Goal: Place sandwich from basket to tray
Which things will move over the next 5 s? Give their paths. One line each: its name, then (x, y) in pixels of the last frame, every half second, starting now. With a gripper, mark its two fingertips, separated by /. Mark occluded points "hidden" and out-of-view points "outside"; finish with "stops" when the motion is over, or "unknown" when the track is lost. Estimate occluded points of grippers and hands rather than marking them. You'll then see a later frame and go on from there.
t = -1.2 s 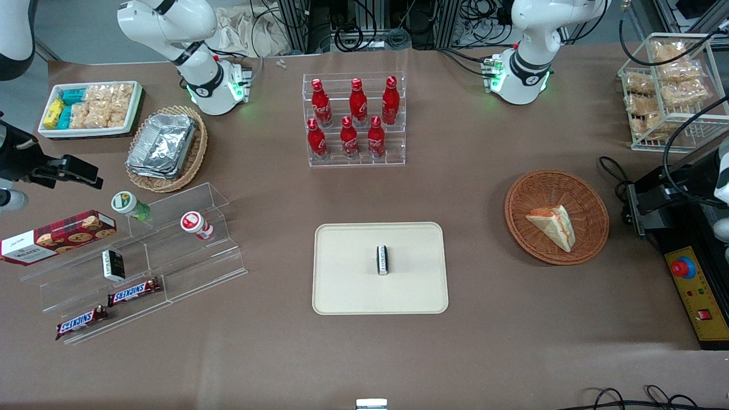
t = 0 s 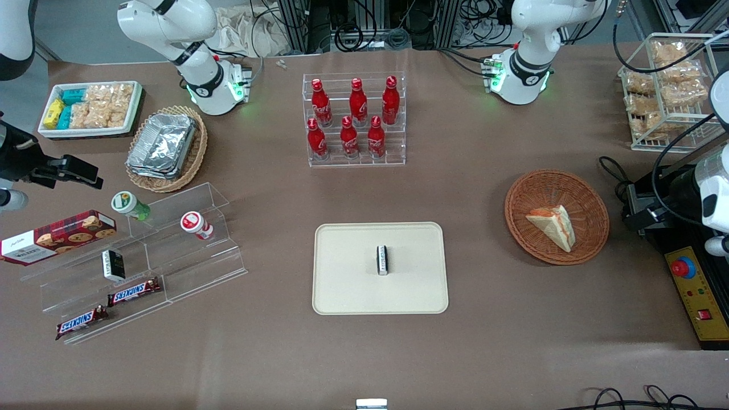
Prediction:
triangular wrapped sandwich: (554, 226) (554, 226) (554, 226) (554, 226) (554, 226) (554, 226) (554, 226) (555, 223) (556, 219) (558, 199) (510, 211)
gripper: (628, 227)/(664, 209) (616, 230)/(647, 207) (590, 234)/(610, 210) (569, 228)/(585, 205) (561, 226)/(576, 203) (555, 227)/(570, 205) (549, 230)/(564, 208) (546, 229)/(555, 216) (544, 221)/(550, 213) (555, 185)/(562, 181) (489, 187)/(497, 187)

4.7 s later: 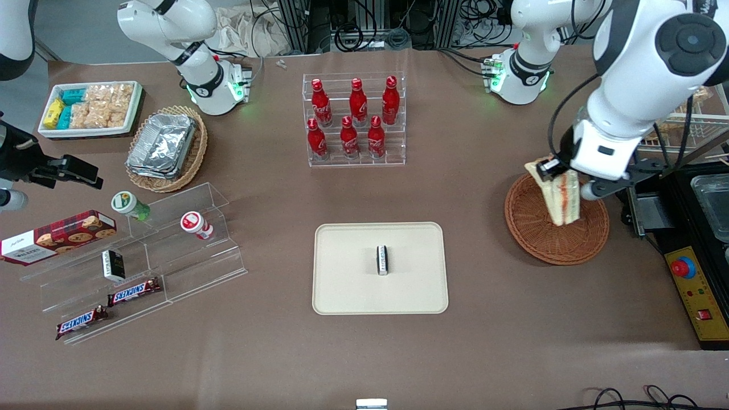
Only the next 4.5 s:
triangular wrapped sandwich: (558, 191) (487, 220) (440, 245) (430, 268) (430, 285) stops
gripper: (546, 180)/(554, 177) (470, 201)/(478, 201) (428, 223)/(435, 222) (428, 252)/(435, 252) (427, 277)/(434, 277) (431, 280)/(437, 280) (429, 282)/(436, 280) (422, 282)/(445, 277) (420, 268)/(454, 258) (470, 235)/(510, 223)

